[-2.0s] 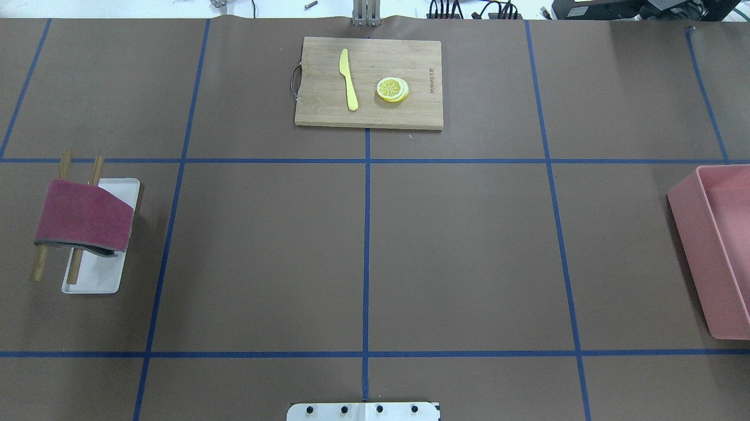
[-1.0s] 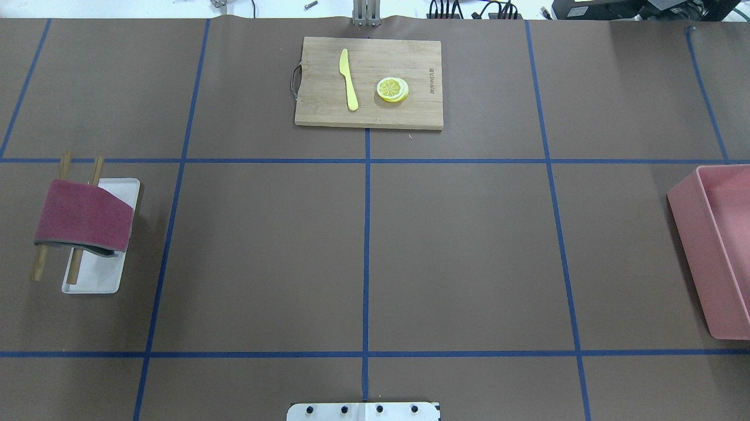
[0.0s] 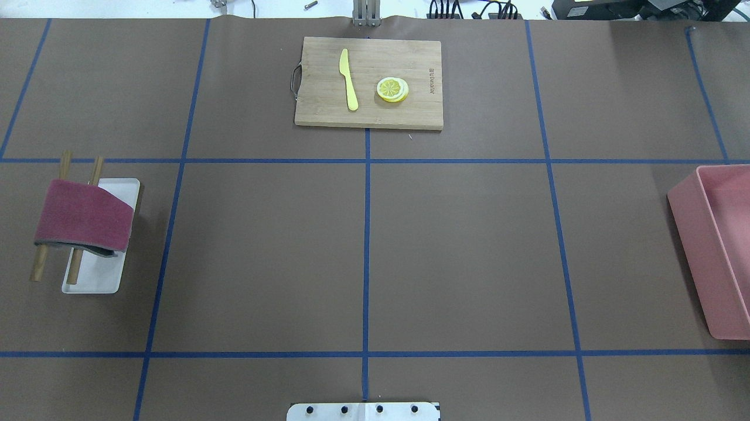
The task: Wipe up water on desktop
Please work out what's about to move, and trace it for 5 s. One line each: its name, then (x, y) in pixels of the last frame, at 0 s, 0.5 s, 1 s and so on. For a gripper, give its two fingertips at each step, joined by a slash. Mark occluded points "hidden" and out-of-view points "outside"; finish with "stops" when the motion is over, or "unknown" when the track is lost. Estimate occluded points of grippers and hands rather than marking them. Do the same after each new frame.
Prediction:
robot's left gripper: outside outside outside outside/(1, 157) outside/(31, 159) outside/(38, 167) (6, 178)/(48, 172) (20, 184)/(61, 180) (24, 190)/(66, 188) (41, 193)/(67, 192) (56, 192)/(59, 192)

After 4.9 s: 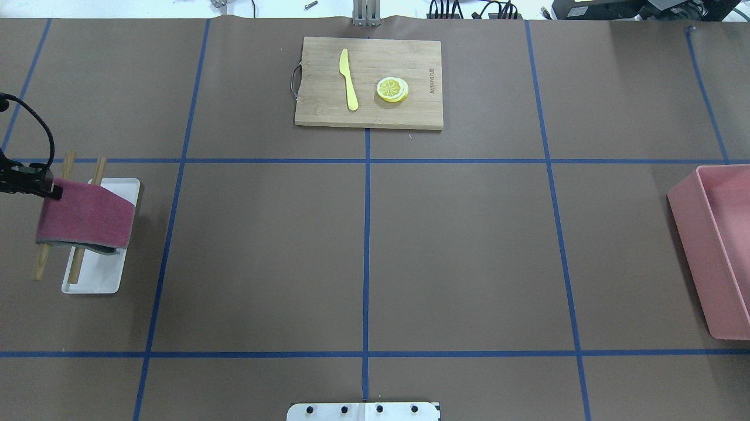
pink cloth with grey edge: (86, 215) (80, 211) (162, 187) (257, 159) (326, 147) (367, 153) (395, 148) (410, 134) (417, 140) (424, 140) (419, 146)
robot's left gripper: (54, 193)/(60, 192) (56, 187)/(58, 187) (99, 153)/(101, 153) (241, 115)/(243, 114) (324, 109)/(325, 108) (371, 119)/(372, 118) (395, 107)/(396, 106) (398, 97)/(399, 95) (408, 107)/(409, 106) (412, 112)/(413, 111) (410, 114)/(411, 112)
robot's right gripper: outside outside outside (719, 169)/(743, 146) (617, 169)/(631, 135) (497, 176)/(522, 138) (421, 199)/(454, 162) (400, 206)/(436, 169) (399, 195)/(429, 165) (402, 182)/(435, 152) (413, 176)/(453, 141)

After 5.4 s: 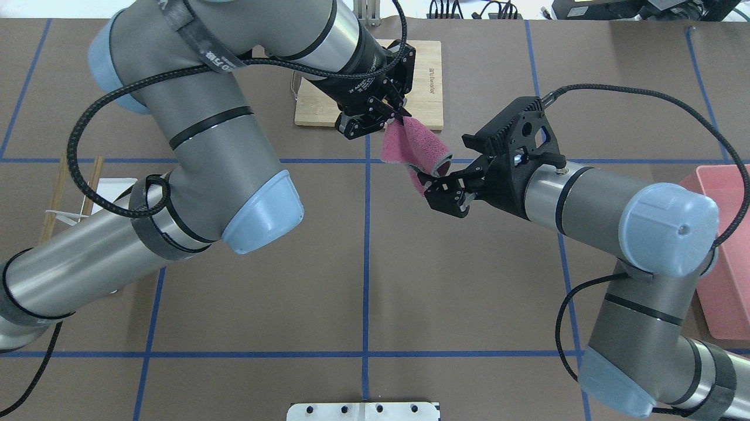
pink cloth with grey edge: (415, 150) (416, 148) (417, 147) (418, 148) (419, 152) (430, 167) (483, 200) (535, 233) (541, 257) (468, 265) (475, 262)
robot's left gripper: (402, 117)/(403, 115) (402, 118)/(403, 116) (404, 117)/(406, 116) (404, 118)/(405, 117) (395, 122)/(407, 107) (306, 93)/(348, 42) (229, 55)/(273, 8) (213, 52)/(257, 10) (171, 58)/(217, 26) (54, 43)/(103, 23) outside/(41, 33)
robot's right gripper: (421, 176)/(461, 141) (421, 175)/(461, 140) (415, 179)/(453, 147) (421, 169)/(433, 159) (427, 166)/(430, 165) (428, 190)/(430, 189) (440, 232)/(442, 231) (537, 259)/(539, 258) (581, 260)/(583, 260) (479, 271)/(481, 270) (433, 271)/(436, 270)

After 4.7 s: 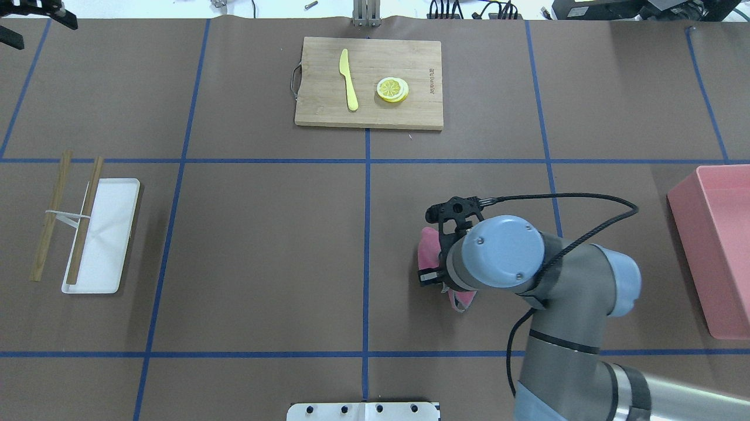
pink cloth with grey edge: (445, 268) (489, 260) (532, 252) (567, 245) (557, 244) (548, 242) (647, 228) (744, 208) (737, 247) stops
robot's left gripper: (25, 42)/(74, 24) outside/(24, 37) outside outside outside outside outside outside outside outside outside
robot's right gripper: (448, 275)/(450, 274) (453, 263)/(456, 263) (562, 250)/(564, 249) (531, 258)/(534, 257) (450, 264)/(452, 263) (542, 252)/(544, 252) (691, 232)/(694, 232) outside outside outside outside

